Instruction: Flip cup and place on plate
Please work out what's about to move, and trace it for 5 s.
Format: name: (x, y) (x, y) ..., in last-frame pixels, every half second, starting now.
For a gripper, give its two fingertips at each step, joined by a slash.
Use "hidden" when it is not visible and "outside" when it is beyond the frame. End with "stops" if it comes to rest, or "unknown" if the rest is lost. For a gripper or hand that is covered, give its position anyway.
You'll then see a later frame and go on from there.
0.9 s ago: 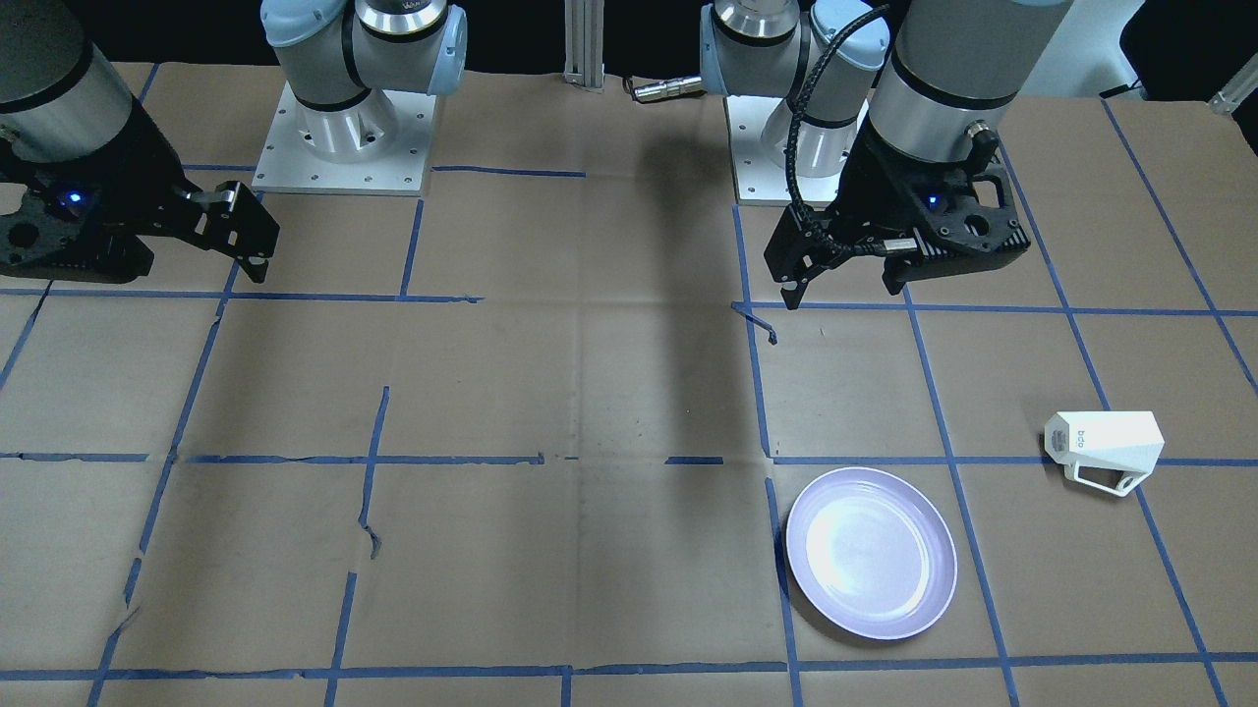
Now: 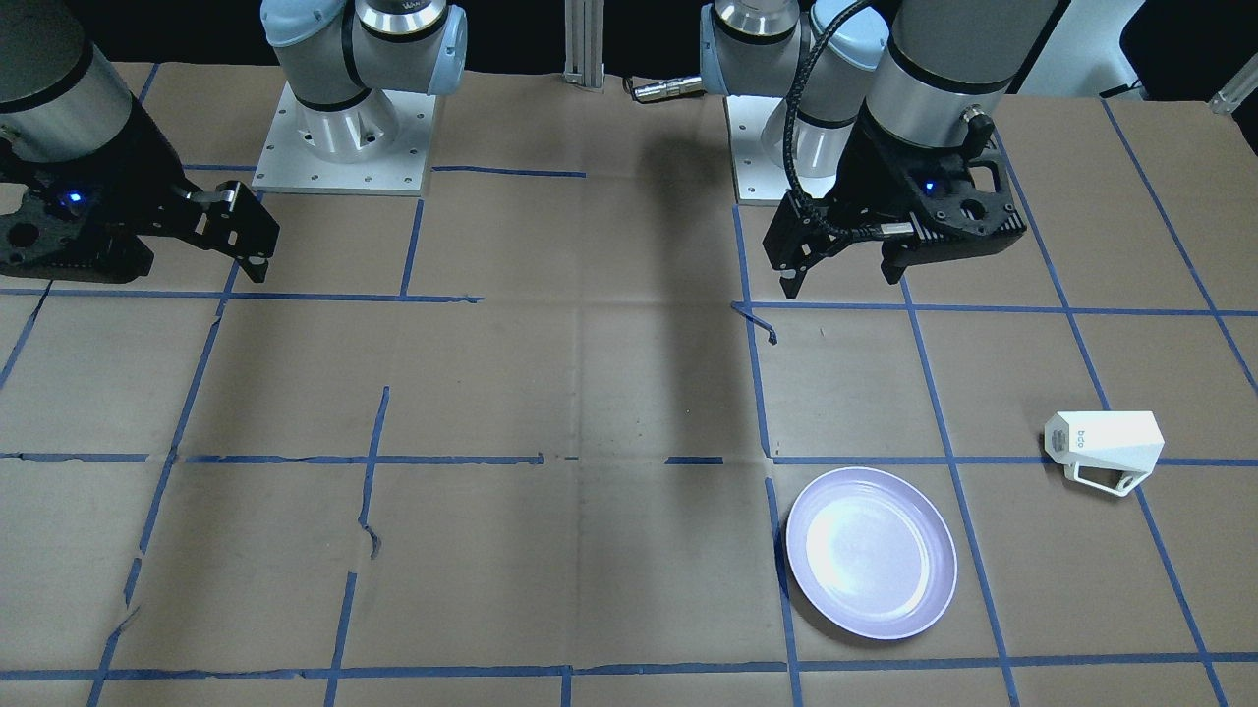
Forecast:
white faceted cup with handle: (1105, 446) (1105, 446) (1105, 446) (1105, 446) (1105, 446) (1105, 446) (1105, 446) (1105, 446) (1112, 445) (1130, 435) (1145, 411)
robot's left gripper: (886, 282)/(793, 294) (1025, 317)/(932, 323) outside/(1189, 339) outside outside (1224, 424)/(1223, 399) (1156, 444)/(1167, 415) (1119, 450)/(1133, 418) (1112, 449)/(1120, 434) (1140, 426)/(1142, 423) (1196, 370)/(1199, 367)

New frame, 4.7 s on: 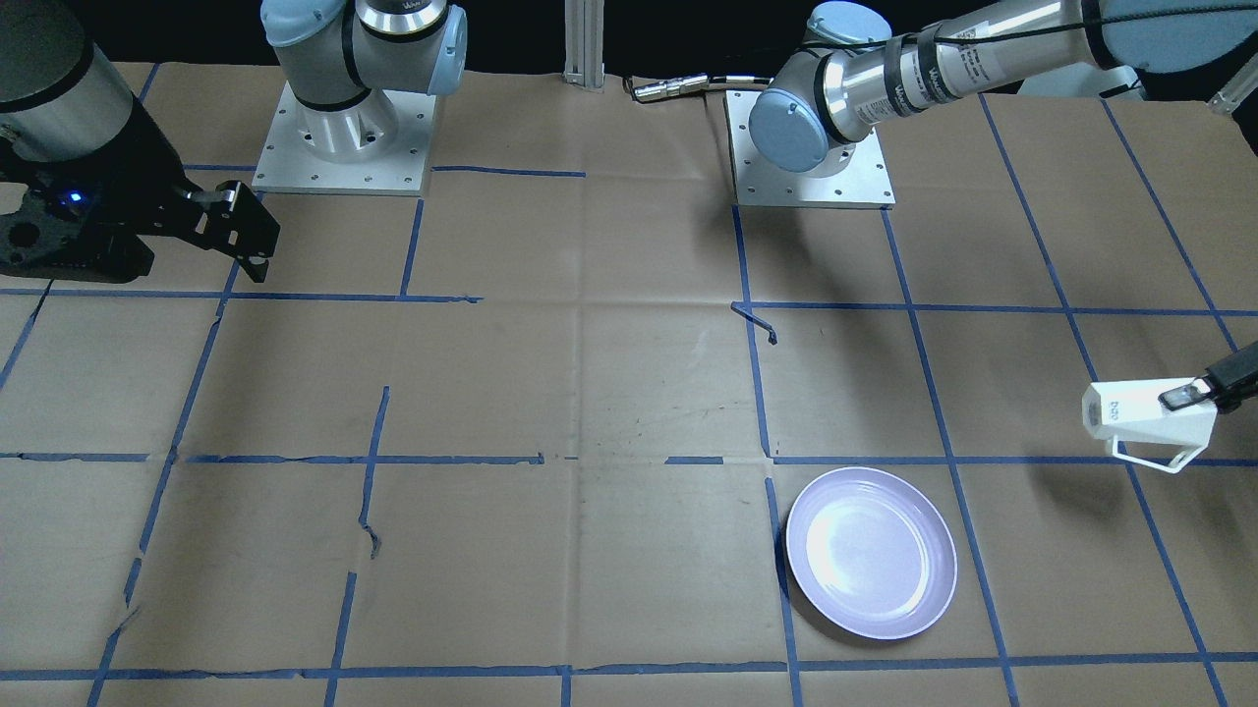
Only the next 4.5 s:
white faceted cup with handle: (1150, 416) (1141, 406) (1113, 413) (1026, 472) (946, 524) (911, 538) (900, 539) stops
robot's left gripper: (1172, 396)/(1175, 393) (1195, 365)/(1197, 363) (1106, 413)/(1104, 412) (979, 473)/(973, 474) (903, 516)/(896, 517) (871, 540)/(866, 541) (869, 543)/(852, 546) (909, 513)/(836, 525) (906, 408)/(819, 415) (869, 297)/(773, 297)

